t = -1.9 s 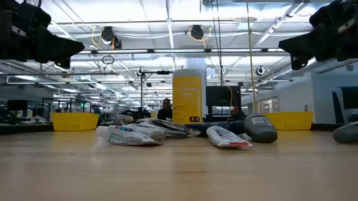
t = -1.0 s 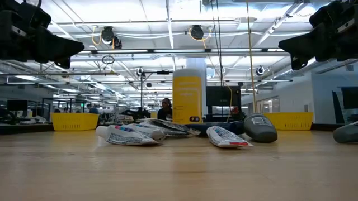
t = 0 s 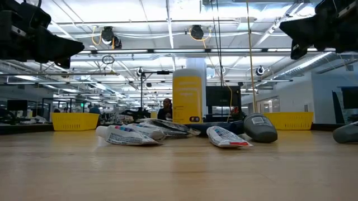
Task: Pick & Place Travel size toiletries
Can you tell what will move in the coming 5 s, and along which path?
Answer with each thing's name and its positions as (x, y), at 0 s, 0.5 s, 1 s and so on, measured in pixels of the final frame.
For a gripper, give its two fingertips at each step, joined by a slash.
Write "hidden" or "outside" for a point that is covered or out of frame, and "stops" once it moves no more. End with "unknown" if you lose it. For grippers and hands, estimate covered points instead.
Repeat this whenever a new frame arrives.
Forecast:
gray deodorant bottle: (351, 133) (351, 133) (351, 133) (347, 130) (340, 125) (329, 121) (311, 118) (292, 115) (281, 113) hidden hidden
robot's right gripper: (280, 34)/(280, 34) (266, 46)/(266, 47) (320, 74)/(294, 79) outside/(352, 103) outside (290, 102)/(286, 100) (270, 92)/(278, 88) (275, 104)/(284, 100) (275, 109)/(285, 105) (264, 92)/(274, 89) (245, 78)/(245, 81)

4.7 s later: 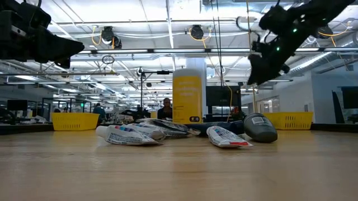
dark foil packet: (167, 126) (167, 126) (167, 126) (167, 126) (167, 126) (167, 126) (167, 126) (168, 126) (177, 127) (178, 128) (179, 115)
robot's left gripper: (85, 46)/(83, 44) (85, 46)/(84, 45) (85, 14)/(85, 14) (82, 8)/(81, 6) (97, 17)/(96, 15) (146, 53)/(146, 52) (168, 91)/(163, 93) (169, 117)/(161, 128) (186, 111)/(186, 114) (186, 124)/(186, 130) (184, 124)/(184, 124)
robot's right gripper: (247, 78)/(254, 79) (253, 79)/(249, 83) (254, 87)/(248, 89) (264, 96)/(254, 98) (255, 75)/(247, 79) (250, 66)/(243, 70) (247, 69)/(243, 72) (248, 70)/(243, 73) stops

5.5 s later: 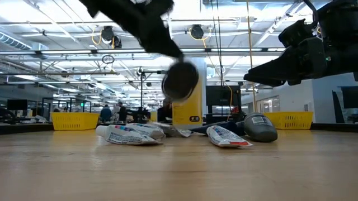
dark foil packet: (180, 81) (120, 15) hidden hidden hidden hidden hidden hidden hidden hidden hidden
robot's left gripper: (184, 56)/(184, 55) outside outside outside outside outside outside outside outside outside outside
robot's right gripper: (248, 72)/(244, 77) (248, 71)/(244, 77) (246, 56)/(242, 59) (245, 51)/(242, 51) stops

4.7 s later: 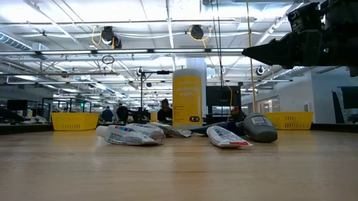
dark blue tube: (214, 129) (214, 129) (214, 129) (214, 129) (214, 129) (214, 129) (214, 129) (211, 130) (229, 93) (352, 52) hidden
robot's left gripper: outside outside outside (135, 42)/(135, 41) (170, 96)/(170, 94) (176, 102)/(183, 101) (167, 107)/(175, 109) (167, 107)/(175, 109) (167, 107)/(175, 109) (168, 107)/(175, 109) (170, 105)/(177, 108)
robot's right gripper: (245, 50)/(242, 51) (245, 50)/(242, 51) (245, 50)/(242, 51) (245, 54)/(242, 57) (248, 65)/(238, 68) (230, 87)/(226, 90) (209, 117)/(212, 115) (218, 136)/(220, 133) (235, 92)/(234, 93) outside outside

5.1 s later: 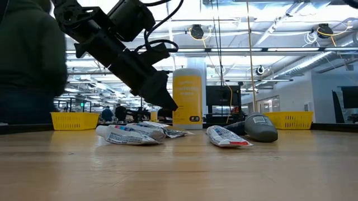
white toothpaste tube with colored stripe: (128, 136) (128, 136) (128, 136) (128, 136) (128, 136) (128, 136) (128, 136) (124, 132) (107, 114) (89, 96) (78, 90)
robot's left gripper: (170, 104)/(177, 108) (172, 103)/(178, 107) (170, 105)/(176, 109) (170, 105)/(176, 109) (171, 104)/(178, 107) (159, 91)/(167, 94) (128, 107)/(119, 104) (127, 142)/(115, 143) (96, 124)/(95, 123) (96, 79)/(98, 80) (78, 89)/(82, 91)
robot's right gripper: outside outside outside outside (281, 31)/(271, 46) (223, 72)/(220, 72) (222, 82)/(218, 80) (224, 78)/(217, 78) (224, 79)/(217, 78) (224, 78)/(217, 78) (226, 82)/(218, 82)

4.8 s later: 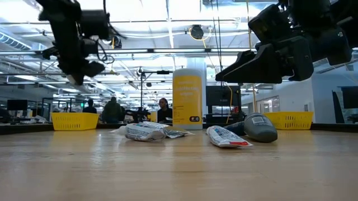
white toothpaste tube with colored stripe: (79, 85) (77, 99) (76, 110) hidden hidden hidden hidden hidden hidden hidden hidden
robot's left gripper: (81, 84)/(82, 85) (77, 105)/(81, 106) (80, 105)/(83, 107) (94, 97)/(97, 98) (144, 82)/(147, 81) (154, 104)/(156, 103) (154, 105)/(156, 104) (154, 105)/(156, 104) (154, 107)/(156, 106) (157, 106)/(159, 105) (160, 101)/(161, 100)
robot's right gripper: (225, 79)/(217, 79) (226, 82)/(219, 82) (226, 82)/(218, 82) (226, 82)/(219, 82) (227, 83)/(219, 83) (227, 84)/(220, 85) (224, 91)/(224, 91) (222, 118)/(226, 117) (222, 134)/(224, 130) (226, 105)/(226, 105) (247, 121)/(249, 120)

